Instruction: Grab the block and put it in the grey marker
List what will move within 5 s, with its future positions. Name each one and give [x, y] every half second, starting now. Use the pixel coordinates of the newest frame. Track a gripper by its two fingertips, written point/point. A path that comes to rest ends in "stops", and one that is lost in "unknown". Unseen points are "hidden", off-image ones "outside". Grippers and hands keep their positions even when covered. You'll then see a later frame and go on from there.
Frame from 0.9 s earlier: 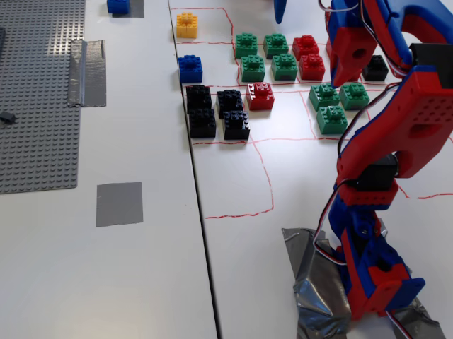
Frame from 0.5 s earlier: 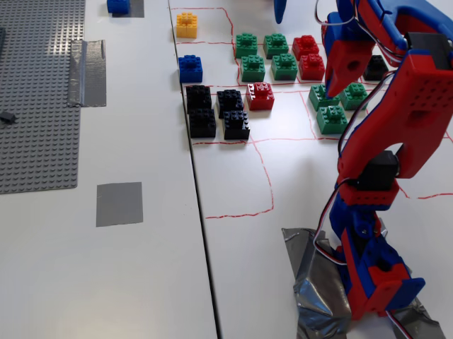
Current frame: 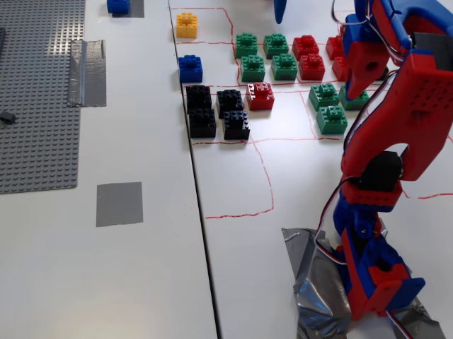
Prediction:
green block: [332, 120] [332, 120] [332, 120] [332, 120] [332, 120] [332, 120] [332, 122] [333, 125] [337, 116] [321, 104] [289, 96]
red and blue gripper: [348, 100]/[345, 86] [355, 117]/[352, 97] [350, 121]/[344, 94] [346, 126]/[338, 95] [343, 131]/[333, 104] [340, 136]/[331, 107] [340, 133]/[332, 108] [341, 133]/[335, 112] [347, 125]/[339, 103] [333, 113]/[319, 91] [302, 103]/[284, 83]

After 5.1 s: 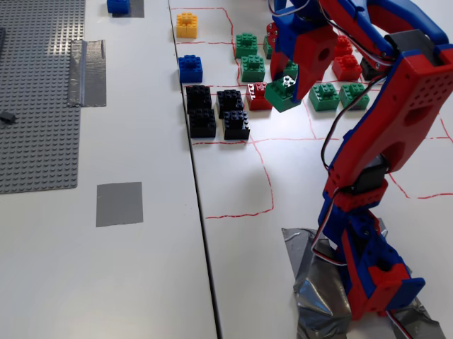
green block: [282, 95] [246, 105] [203, 139] [166, 161] [138, 180] [123, 196] stops
red and blue gripper: [296, 101]/[277, 81] [263, 111]/[236, 93] [219, 145]/[190, 126] [180, 168]/[158, 146] [150, 189]/[133, 166] [134, 205]/[120, 183] [130, 208]/[117, 186] [130, 208]/[117, 186] [126, 195]/[117, 177] [142, 163]/[132, 144] [176, 126]/[169, 108]

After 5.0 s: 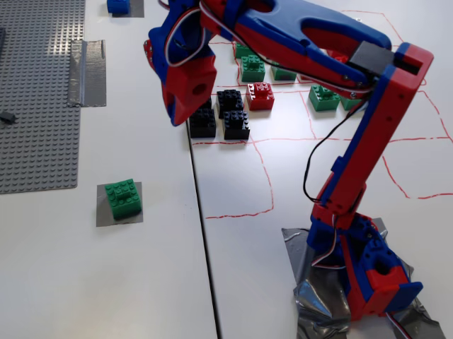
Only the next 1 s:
red and blue gripper: [176, 126]/[169, 108] [238, 87]/[233, 71] [305, 85]/[300, 68]

